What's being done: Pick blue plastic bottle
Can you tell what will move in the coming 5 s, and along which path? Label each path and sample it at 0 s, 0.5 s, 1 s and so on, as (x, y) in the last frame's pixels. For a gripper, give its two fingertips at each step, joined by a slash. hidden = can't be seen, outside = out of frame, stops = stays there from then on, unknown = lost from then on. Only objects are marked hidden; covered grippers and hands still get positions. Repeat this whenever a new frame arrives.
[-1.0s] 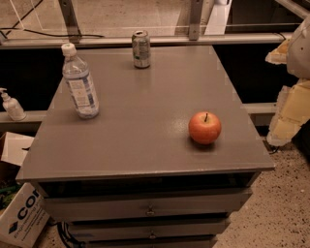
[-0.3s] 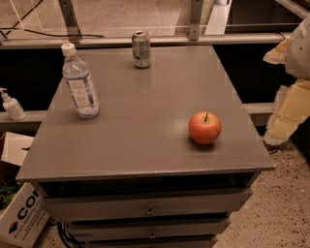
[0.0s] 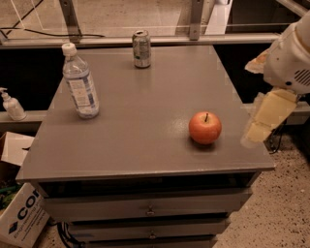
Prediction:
clear plastic bottle with blue label: (81, 86) (81, 86) (81, 86) (81, 86) (81, 86) (81, 86) (81, 86) (81, 86) (81, 86) (71, 90) (76, 87)
robot gripper: (246, 144)/(246, 67) (201, 140)/(206, 72) (152, 137)/(164, 76) (148, 136)/(161, 77) (136, 134)/(152, 78) (116, 123)/(135, 76) (98, 115)/(121, 72) (80, 109)/(106, 69) (64, 103)/(88, 67) (57, 95)/(72, 75) (62, 90)/(76, 73)

